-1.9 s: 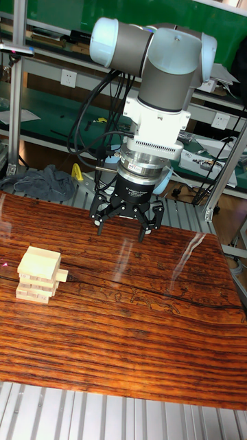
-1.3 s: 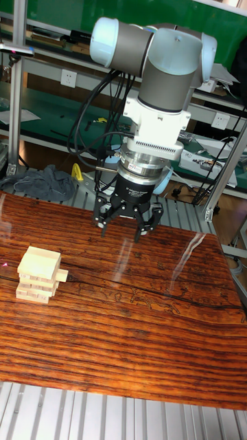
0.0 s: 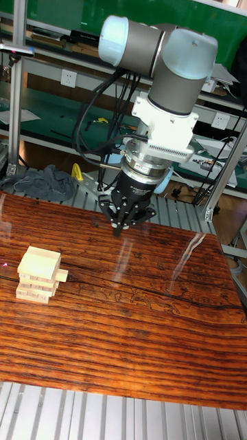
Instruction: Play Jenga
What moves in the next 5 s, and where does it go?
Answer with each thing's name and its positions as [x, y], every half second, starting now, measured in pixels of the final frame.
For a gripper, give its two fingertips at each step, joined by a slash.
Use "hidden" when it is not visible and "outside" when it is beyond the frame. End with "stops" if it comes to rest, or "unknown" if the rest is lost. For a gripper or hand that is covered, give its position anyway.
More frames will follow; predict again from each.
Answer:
black two-finger gripper: [115, 235]/[118, 236] [125, 239]/[127, 238] [120, 239]/[123, 238] [118, 242]/[120, 239] [109, 245]/[111, 241] [99, 248]/[101, 243] [90, 250]/[91, 244] [86, 251]/[88, 245] [85, 252]/[87, 245] [83, 253]/[86, 246] [84, 256]/[86, 248]

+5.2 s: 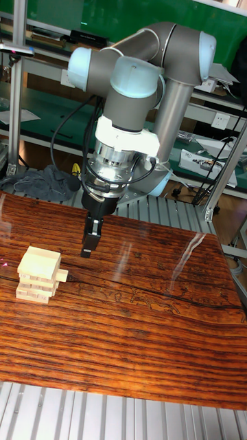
black two-finger gripper: [85, 257]/[87, 250] [79, 262]/[81, 255] [76, 266]/[78, 258] [74, 268]/[76, 260] [71, 269]/[74, 262] [67, 272]/[69, 265] [62, 274]/[65, 267] [61, 276]/[64, 269] [62, 277]/[65, 270] [63, 278]/[66, 271] [64, 279]/[66, 271]

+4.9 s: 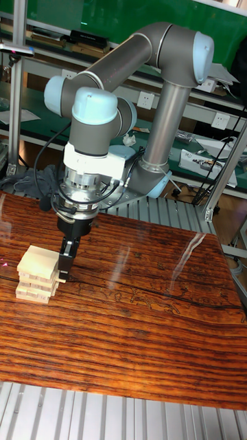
black two-finger gripper: [64, 279]/[66, 271] [63, 280]/[66, 272] [62, 280]/[65, 273] [61, 281]/[64, 273] [60, 282]/[64, 274] stops

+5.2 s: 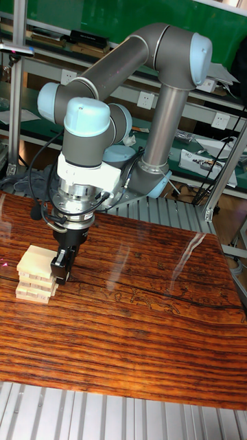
black two-finger gripper: [61, 284]/[64, 275] [61, 285]/[65, 276] [62, 286]/[65, 276] [62, 286]/[66, 277] [63, 287]/[67, 277] [64, 287]/[68, 278] stops

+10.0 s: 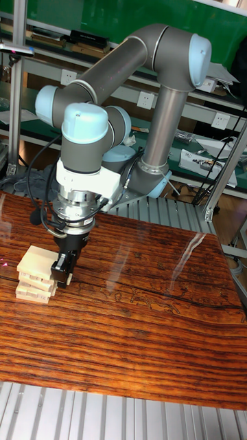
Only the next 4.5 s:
light wooden Jenga block: [54, 276] [54, 276] [55, 276] [55, 276] [56, 276] [57, 277] [58, 277] [59, 278] stops
black two-finger gripper: [61, 287]/[65, 278] [62, 287]/[65, 278] [62, 287]/[66, 277] [62, 287]/[66, 277] [63, 287]/[67, 278] [64, 288]/[68, 279] [65, 288]/[69, 279] [66, 289]/[70, 280] [67, 290]/[71, 280] [68, 291]/[71, 281]

